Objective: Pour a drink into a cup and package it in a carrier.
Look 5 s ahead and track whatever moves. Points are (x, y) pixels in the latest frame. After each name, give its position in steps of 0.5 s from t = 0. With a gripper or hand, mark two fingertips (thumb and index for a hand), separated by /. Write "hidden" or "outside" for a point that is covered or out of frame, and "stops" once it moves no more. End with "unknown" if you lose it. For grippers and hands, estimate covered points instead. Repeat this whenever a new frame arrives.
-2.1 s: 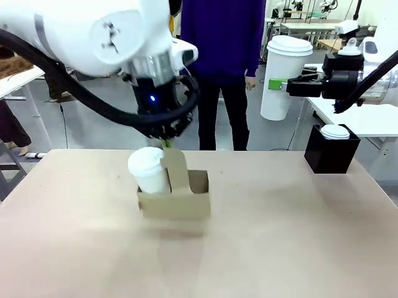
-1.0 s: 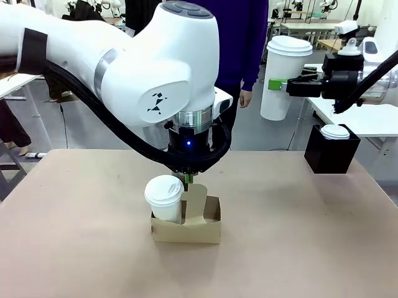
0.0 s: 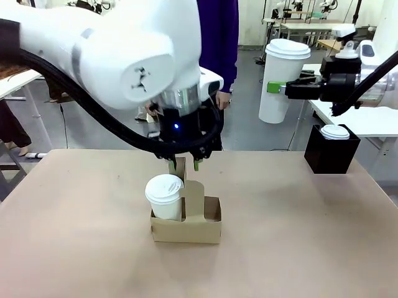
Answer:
white lidded paper cup: (281, 80) (262, 122) (248, 150) (243, 155) (235, 159) (220, 167) (210, 174) (209, 182) (209, 190) (208, 196) (208, 199)
hand on the left: (156, 114)/(153, 116) (166, 118)/(162, 120) (175, 123)/(171, 125) (181, 134)/(176, 138) (172, 148)/(167, 152) (161, 150)/(156, 155) (165, 151)/(161, 156) (173, 150)/(168, 154) (180, 148)/(175, 152) (185, 148)/(180, 150) (187, 148)/(182, 150)
hand on the right: (218, 106)/(221, 109) (231, 114)/(233, 118) (242, 122)/(244, 127) (248, 128)/(250, 132) (248, 130)/(250, 134) (247, 133)/(248, 138) (246, 137)/(249, 142) (252, 140)/(254, 145) (257, 144)/(259, 148) (260, 146)/(263, 150) (261, 145)/(264, 150)
robot's left gripper: (205, 165)/(171, 164) (165, 147)/(133, 141) (126, 160)/(109, 150) (126, 161)/(109, 150) (116, 172)/(104, 161) (105, 181)/(96, 169) (103, 187)/(96, 176) stops
robot's right gripper: (268, 80)/(267, 87) (250, 124)/(256, 133) (231, 149)/(237, 163) (231, 153)/(237, 167) (218, 154)/(227, 170) (202, 165)/(213, 182) (193, 171)/(204, 187) (192, 181)/(202, 196) (193, 190)/(205, 205) (194, 194)/(208, 211) (198, 187)/(213, 207)

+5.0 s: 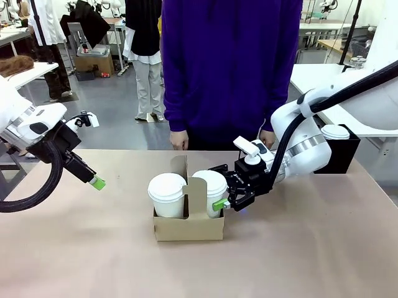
brown cardboard cup carrier: (188, 209) (188, 209) (188, 209) (188, 209) (188, 209) (188, 209) (189, 208) (189, 208) (189, 207) (203, 181) (228, 141)
white lidded paper cup: (169, 201) (169, 201) (169, 201) (169, 201) (169, 201) (169, 201) (169, 201) (169, 201) (169, 201) (187, 175) (218, 137)
white lidded paper cup: (208, 199) (208, 199) (208, 199) (208, 199) (208, 199) (208, 199) (208, 199) (208, 199) (208, 199) (219, 172) (237, 133)
hand on the left: (187, 148)/(182, 150) (185, 147)/(180, 150) (187, 148)/(182, 150) (182, 147)/(178, 150) (183, 148)/(178, 150) (182, 148)/(177, 151) (184, 154)/(179, 158) (188, 161)/(182, 167) (191, 169)/(185, 176) (211, 141)/(203, 147) (241, 100)/(233, 105)
hand on the right: (261, 145)/(264, 150) (260, 145)/(262, 150) outside outside outside (262, 146)/(261, 150) (261, 144)/(259, 148) (259, 141)/(257, 146) (257, 139)/(255, 143) (252, 128)/(251, 132) (248, 118)/(247, 122)
robot's right gripper: (198, 187)/(213, 207) (208, 180)/(222, 200) (229, 170)/(241, 189) (289, 149)/(293, 163) (328, 159)/(329, 169) (341, 161)/(338, 172) stops

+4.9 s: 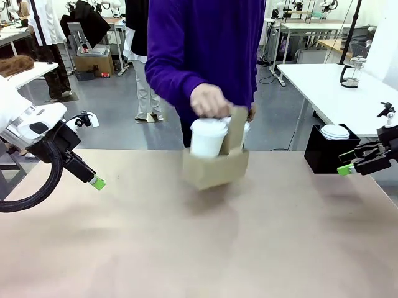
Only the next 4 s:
brown cardboard cup carrier: (217, 154) (276, 98) (341, 79) (362, 75) (364, 77) stops
white lidded paper cup: (206, 149) (274, 95) (351, 76) (369, 70) (370, 73) stops
white lidded paper cup: (229, 145) (276, 92) (334, 75) (353, 71) (358, 75) (361, 77) stops
hand on the left: (229, 112)/(221, 116) (289, 62)/(285, 67) (351, 53)/(356, 54) (378, 54)/(382, 53) (381, 55)/(386, 56) (354, 76)/(359, 78) (281, 127)/(286, 131) (267, 132)/(272, 136) (268, 126)/(274, 130)

